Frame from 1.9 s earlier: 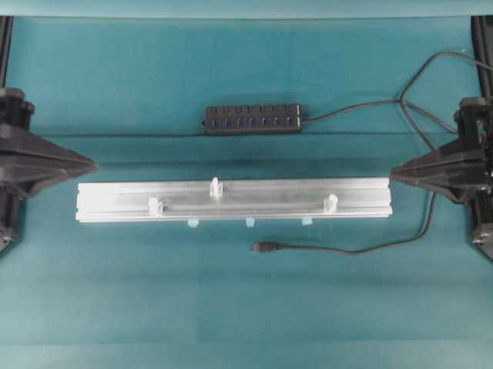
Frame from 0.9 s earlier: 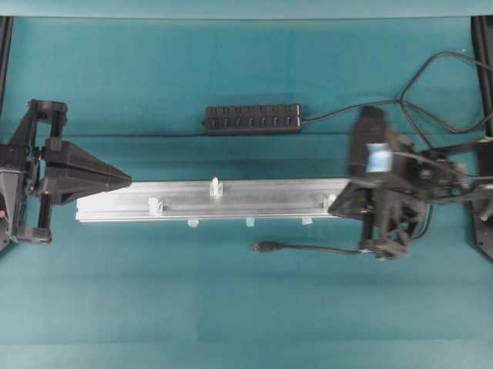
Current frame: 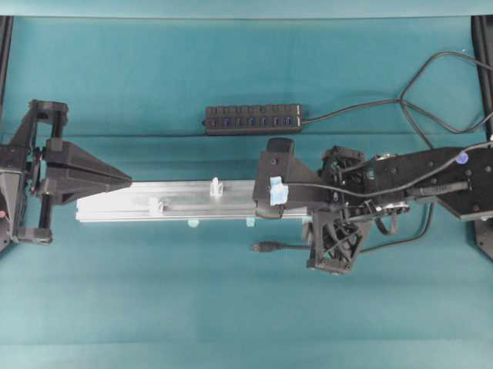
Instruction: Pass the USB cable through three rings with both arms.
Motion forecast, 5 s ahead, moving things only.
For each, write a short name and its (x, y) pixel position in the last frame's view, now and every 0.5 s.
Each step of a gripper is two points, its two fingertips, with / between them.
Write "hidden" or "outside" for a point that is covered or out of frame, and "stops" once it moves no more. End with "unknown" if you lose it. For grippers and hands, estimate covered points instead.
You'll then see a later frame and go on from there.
robot's left gripper: (132, 180)/(132, 181) (132, 180)/(132, 181) (132, 180)/(132, 181) (132, 178)/(132, 180) (132, 177)/(132, 178) (132, 175)/(132, 177) (132, 175)/(132, 177) (133, 174)/(133, 175) (133, 171)/(133, 172) stops
robot's right gripper: (305, 230)/(307, 217) (313, 243)/(310, 216) (302, 230)/(302, 230) (292, 246)/(291, 223) (290, 263)/(290, 214) (288, 267)/(288, 222) (287, 269)/(287, 225) (290, 269)/(289, 225) (289, 270)/(287, 227) (288, 258)/(287, 242) (285, 251)/(285, 250)

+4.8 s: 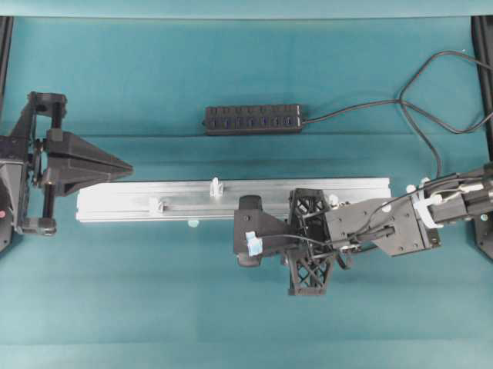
robot's left gripper: (133, 169)/(133, 170) (133, 168)/(133, 169) (134, 166)/(134, 167) (133, 165)/(133, 166) (133, 165)/(133, 166) (132, 165)/(132, 167) (133, 164)/(133, 166) (133, 164)/(133, 165) (134, 163)/(134, 164) (163, 168)/(163, 169) (201, 147)/(203, 199)
robot's right gripper: (285, 251)/(285, 250) (285, 251)/(285, 250) (288, 238)/(288, 237) (308, 225)/(307, 224) (369, 189)/(369, 188) (391, 196)/(391, 195) (381, 199)/(381, 198) (365, 203)/(365, 202) (348, 206)/(348, 205) (346, 207)/(346, 206) (340, 209)/(340, 208)

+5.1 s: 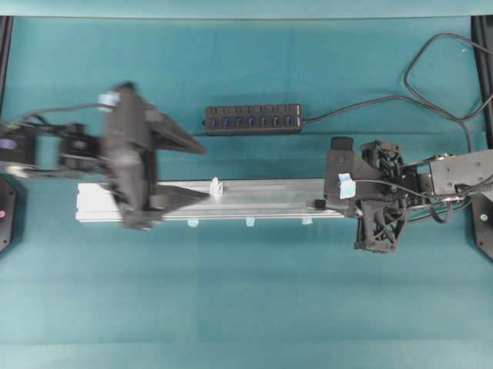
black USB cable plug: (320, 204) (318, 204) (317, 204) (317, 204) (315, 203) (315, 203) (315, 203) (311, 203) (299, 200) (287, 191) (283, 187)
robot's left gripper: (213, 152)/(216, 201) (274, 162)/(279, 208) (301, 175)/(306, 220) (312, 179)/(317, 222) (321, 184)/(326, 227) (321, 192)/(325, 224) (323, 204)/(324, 214) (321, 204)/(322, 215) (307, 200)/(308, 211) (293, 189)/(294, 200) (289, 185)/(290, 197)
robot's right gripper: (340, 209)/(340, 208) (337, 209)/(337, 208) (336, 209)/(336, 208) (335, 210)/(335, 209) (333, 208)/(333, 207) (333, 208)/(333, 207) (333, 208)/(333, 207) (335, 210)/(335, 206) (344, 225)/(347, 183) (337, 211)/(341, 167) (303, 208)/(309, 166)

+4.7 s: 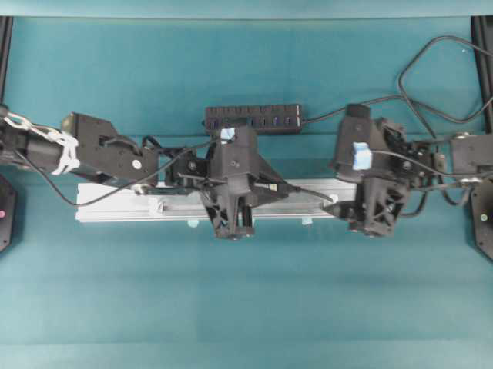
black USB cable plug: (283, 188) (283, 187) (283, 186) (278, 185) (275, 186) (274, 186) (272, 184) hidden hidden hidden hidden
robot's left gripper: (290, 186)/(291, 197) (289, 185)/(290, 197) (289, 186)/(290, 197) (281, 188)/(281, 199) (279, 189)/(280, 200) (272, 169)/(274, 215) (210, 163)/(211, 206) (177, 161)/(177, 204) (173, 161)/(173, 204) stops
robot's right gripper: (323, 210)/(328, 166) (298, 209)/(303, 168) (295, 206)/(298, 175) (294, 192)/(295, 190) (292, 191)/(292, 190) (292, 191)/(292, 190) (290, 187)/(290, 186) (275, 186)/(275, 185) (263, 189)/(263, 188) (247, 189)/(247, 188) (232, 190)/(232, 189)

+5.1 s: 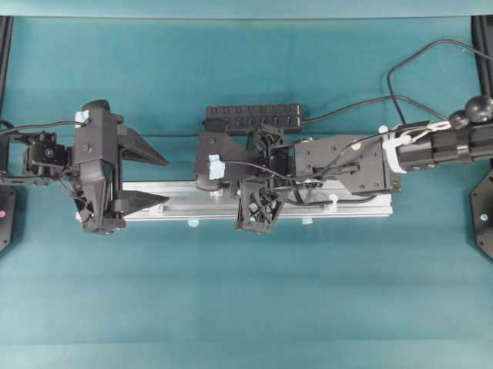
black USB cable plug: hidden hidden hidden (204, 184) (203, 184) (203, 184) (195, 183) (182, 181) (179, 179) (176, 177) (174, 175)
robot's left gripper: (170, 162)/(171, 205) (181, 165)/(183, 205) (203, 168)/(207, 206) (211, 169)/(214, 205) (213, 182)/(214, 193) (213, 182)/(213, 192) (205, 181)/(206, 192) (187, 180)/(188, 191) (182, 173)/(183, 185) stops
robot's right gripper: (230, 190)/(230, 189) (227, 189)/(227, 188) (226, 189)/(226, 188) (223, 189)/(224, 188) (224, 189)/(224, 188) (226, 192)/(227, 185) (229, 211)/(235, 163) (226, 203)/(232, 155) (203, 197)/(210, 148) (187, 195)/(194, 147) (184, 187)/(187, 165)

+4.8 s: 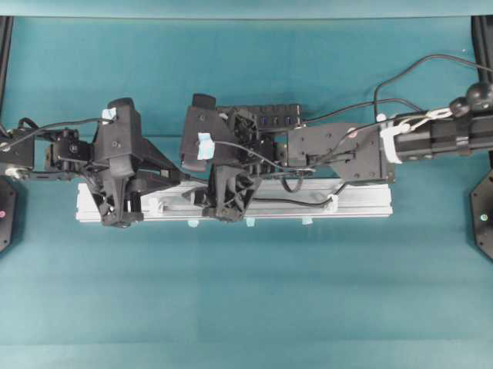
black USB cable plug: (174, 175) (174, 175) (174, 175) hidden hidden hidden hidden (162, 206) (152, 205) (146, 203) (145, 203)
robot's left gripper: (182, 173)/(182, 184) (181, 172)/(181, 183) (180, 171)/(181, 183) (158, 151)/(163, 190) (95, 146)/(98, 186) (92, 147)/(94, 187) (92, 148)/(95, 187) (92, 148)/(95, 188) (92, 150)/(95, 189) (91, 155)/(94, 193) (104, 164)/(108, 201)
robot's right gripper: (185, 192)/(190, 156) (182, 179)/(182, 177) (187, 183)/(187, 181) (188, 190)/(188, 188) (191, 197)/(191, 195) (198, 208)/(198, 206) (195, 209)/(195, 207) (178, 208)/(178, 207) (169, 209)/(169, 207) (160, 207)/(161, 206) (160, 208)/(160, 206)

